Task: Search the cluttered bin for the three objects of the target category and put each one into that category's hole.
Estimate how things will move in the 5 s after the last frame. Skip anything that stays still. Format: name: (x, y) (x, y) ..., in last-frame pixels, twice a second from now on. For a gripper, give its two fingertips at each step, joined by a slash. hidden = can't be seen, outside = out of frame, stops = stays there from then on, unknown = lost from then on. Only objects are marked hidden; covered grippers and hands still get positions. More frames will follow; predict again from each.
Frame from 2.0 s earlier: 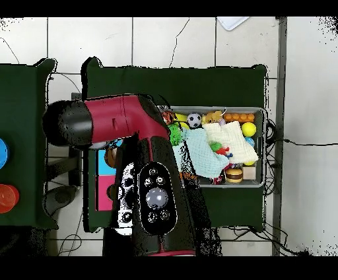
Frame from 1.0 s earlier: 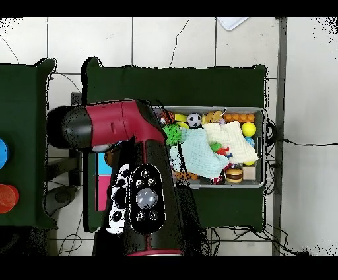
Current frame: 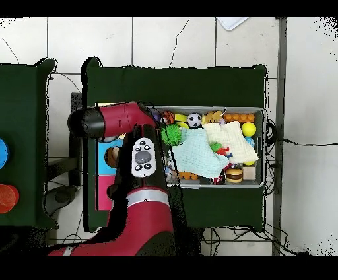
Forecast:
robot gripper: (114, 126)/(119, 125) (111, 119)/(117, 119) (108, 117)/(120, 117) (106, 119)/(122, 119) (110, 120)/(128, 120) (124, 118)/(144, 120) (156, 117)/(176, 119) (183, 120)/(201, 124) (189, 127)/(205, 131) (191, 132)/(205, 136) (193, 134)/(200, 136)

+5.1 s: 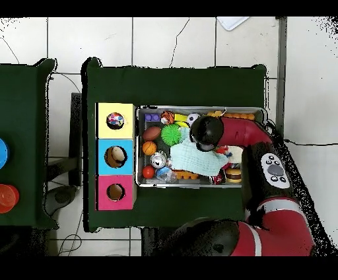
polka-dot cloth: hidden hidden hidden hidden hidden (172, 153) (172, 146) stops
light blue cloth: (196, 153) (190, 154) (173, 150) (170, 149) (179, 151) (191, 147) (196, 144) stops
cream cloth: (227, 142) (210, 137) (183, 137) (180, 136) (200, 137) hidden hidden hidden hidden hidden hidden
robot gripper: (193, 134)/(198, 135) (177, 132)/(182, 133) (157, 127)/(162, 127) (157, 127)/(163, 127) (178, 128)/(183, 129) (196, 127)/(201, 128) (202, 122)/(209, 124) (201, 117)/(215, 121) (192, 116)/(208, 119) (160, 119)/(178, 120) (140, 134)/(157, 133)

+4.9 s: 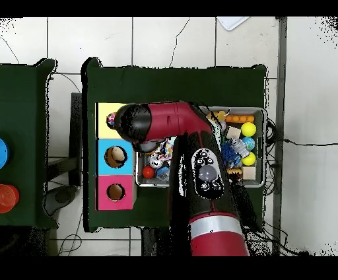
robot gripper: (139, 131)/(156, 130) (144, 146)/(161, 145) (149, 152)/(165, 151) (154, 154)/(167, 153) (154, 153)/(162, 152) (149, 150)/(155, 150) (143, 143)/(148, 142) (133, 134)/(139, 133) (109, 128)/(115, 127) (101, 125)/(107, 124) (103, 125)/(109, 124)

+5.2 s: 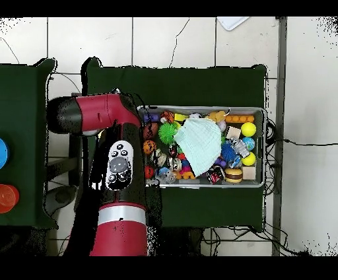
robot gripper: (103, 125)/(109, 124) (109, 126)/(115, 125) (122, 127)/(128, 127) (129, 126)/(136, 127) (125, 127)/(132, 127) (113, 128)/(119, 128) (115, 125)/(120, 126) (113, 126)/(120, 126) (110, 126)/(120, 127) (105, 126)/(122, 126) (112, 123)/(131, 124)

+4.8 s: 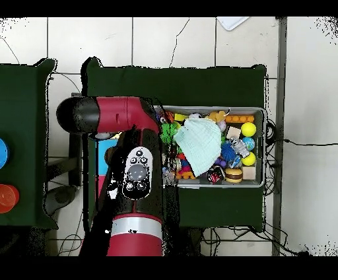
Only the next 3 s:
robot gripper: (105, 125)/(123, 125) (123, 121)/(142, 122) (128, 123)/(147, 124) (125, 124)/(144, 126) (117, 125)/(133, 126) (113, 124)/(123, 125) (112, 123)/(120, 123)

